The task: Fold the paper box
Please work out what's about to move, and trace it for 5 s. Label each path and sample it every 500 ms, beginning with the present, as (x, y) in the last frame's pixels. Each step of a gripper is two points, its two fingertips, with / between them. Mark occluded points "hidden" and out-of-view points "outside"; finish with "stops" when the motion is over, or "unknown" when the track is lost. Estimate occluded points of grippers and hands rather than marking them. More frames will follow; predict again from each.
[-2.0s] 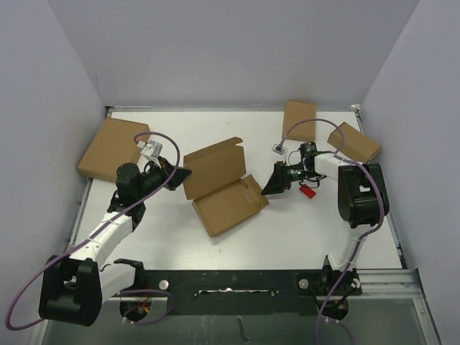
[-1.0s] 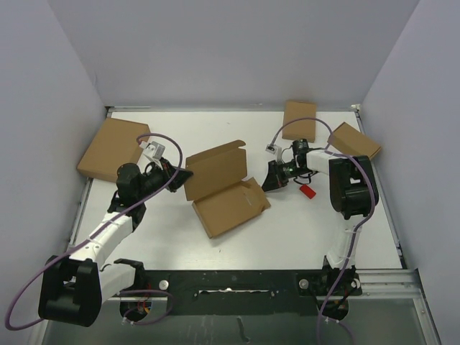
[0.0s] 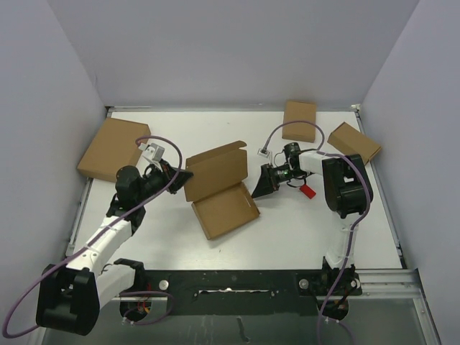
robot's left gripper: (192, 172)/(192, 173) (192, 173)/(193, 173) (193, 173)/(193, 174) (194, 174)/(195, 175) (194, 176)/(195, 176) (194, 176)/(195, 177) (193, 178)/(194, 178) (192, 179)/(193, 180) (192, 182)/(193, 183) stops
robot's right gripper: (251, 197)/(253, 195) (249, 198)/(250, 196) (249, 197)/(250, 196) (248, 197)/(251, 195) (248, 198)/(251, 195) (246, 199)/(250, 196) (245, 202)/(248, 199) (244, 204)/(246, 201) (246, 201)/(247, 200) stops

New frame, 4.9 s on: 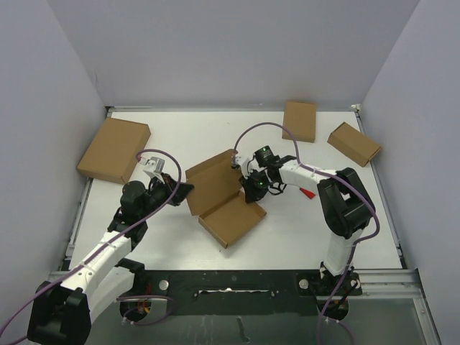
small red block: (308, 191) (308, 191) (308, 191) (308, 191) (308, 191) (308, 191) (308, 191) (306, 191) (295, 182) (264, 200) (242, 214)
robot's left gripper: (192, 184)/(193, 185) (192, 185)/(193, 185) (192, 184)/(193, 184) (193, 184)/(196, 184) (180, 187)/(196, 187) (172, 204)/(188, 200) (175, 219)/(188, 209) (175, 225)/(187, 213) (177, 228)/(189, 215) (179, 219)/(190, 210) (179, 223)/(190, 213)
robot's right gripper: (248, 201)/(249, 200) (249, 201)/(253, 196) (252, 202)/(254, 198) (255, 199)/(257, 194) (288, 180)/(299, 167) (306, 191)/(321, 180) (306, 199)/(317, 191) (308, 195)/(313, 192) (298, 187)/(301, 182) (248, 215)/(246, 208) (247, 218)/(245, 201)

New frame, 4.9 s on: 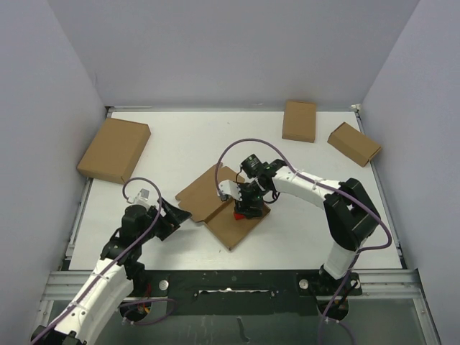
small red block: (242, 214) (242, 213) (242, 213) (242, 213) (243, 218) (235, 226) (231, 232) stops
robot's left gripper: (179, 225)/(190, 214) (180, 218)/(186, 210) (181, 214)/(185, 207) (183, 210)/(185, 206) (186, 200)/(187, 199) (190, 185)/(191, 185) (196, 183)/(197, 183) (196, 181)/(197, 181) (196, 181)/(197, 181) (185, 179)/(199, 181) (181, 166)/(197, 167)
robot's right gripper: (247, 217)/(245, 203) (253, 198)/(255, 180) (255, 195)/(256, 181) (258, 192)/(259, 179) (258, 192)/(259, 178) (264, 183)/(270, 171) (265, 183)/(271, 177) (259, 186)/(263, 182) (258, 187)/(259, 186) stops

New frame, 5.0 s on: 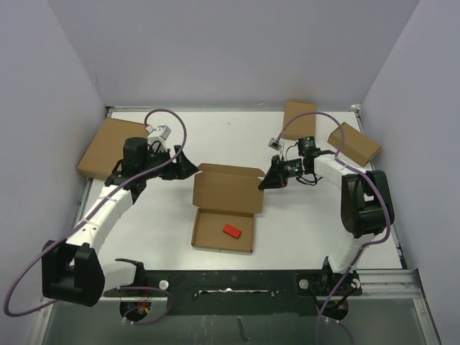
brown cardboard box with hinged lid: (226, 208) (226, 208) (226, 208) (228, 208) (226, 192) (224, 176) (226, 177) (227, 179) (228, 182) stops
small red block: (232, 231) (232, 231) (232, 231) (234, 231) (234, 213) (235, 196) (236, 196) (237, 197) (238, 200) stops
robot's left gripper: (182, 168)/(197, 168) (189, 177)/(199, 178) (196, 179)/(202, 178) (200, 178)/(201, 178) (195, 173)/(196, 173) (192, 157)/(193, 157) (196, 156)/(197, 156) (196, 160)/(198, 160) (197, 165)/(200, 165) (185, 165)/(196, 166) (173, 177)/(175, 177)
robot's right gripper: (259, 187)/(259, 186) (259, 187)/(259, 187) (259, 187)/(259, 186) (259, 187)/(259, 186) (255, 172)/(255, 171) (249, 152)/(250, 151) (252, 153)/(253, 152) (252, 157)/(253, 156) (254, 161)/(255, 161) stops

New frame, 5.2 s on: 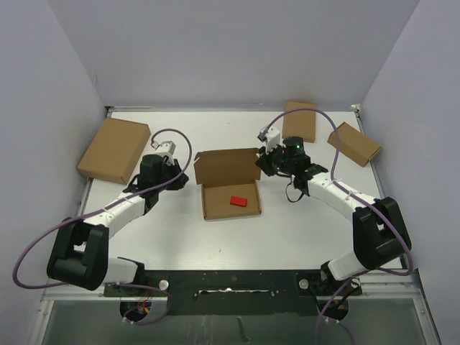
brown cardboard box with hinged lid: (229, 183) (230, 183) (230, 182) (230, 181) (230, 180) (230, 180) (230, 179) (228, 172) (226, 166) stops
small red block: (239, 201) (239, 201) (239, 200) (239, 200) (239, 199) (239, 199) (238, 198) (236, 193) (234, 186) (234, 183) (232, 187)
robot's left gripper: (186, 177)/(188, 177) (195, 173)/(197, 173) (192, 174)/(199, 175) (175, 165)/(194, 167) (189, 160)/(202, 163) (193, 164)/(201, 165) (198, 162)/(200, 163) (199, 157)/(200, 158) stops
robot's right gripper: (257, 163)/(258, 162) (257, 162)/(258, 162) (258, 162)/(259, 161) (259, 161)/(260, 160) (259, 161)/(260, 160) (259, 161)/(260, 160) (259, 161)/(260, 160) (257, 151)/(258, 151) (250, 145)/(251, 144) (249, 143)/(250, 143) (251, 150)/(252, 149)

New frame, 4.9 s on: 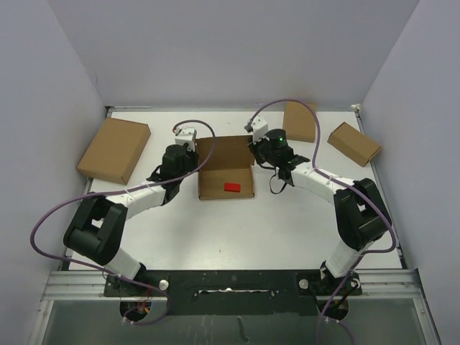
brown cardboard box with hinged lid: (226, 167) (225, 170) (225, 172) stops
robot's left gripper: (198, 155)/(199, 155) (196, 159)/(197, 159) (198, 162)/(199, 162) (198, 163)/(200, 163) (199, 170)/(201, 171) (200, 173)/(201, 173) stops
robot's right gripper: (251, 149)/(252, 149) (250, 151)/(251, 150) (250, 154)/(251, 153) (250, 157)/(252, 156) (251, 161)/(253, 160) (250, 164)/(252, 163) (250, 162)/(252, 161) (247, 155)/(248, 153) stops

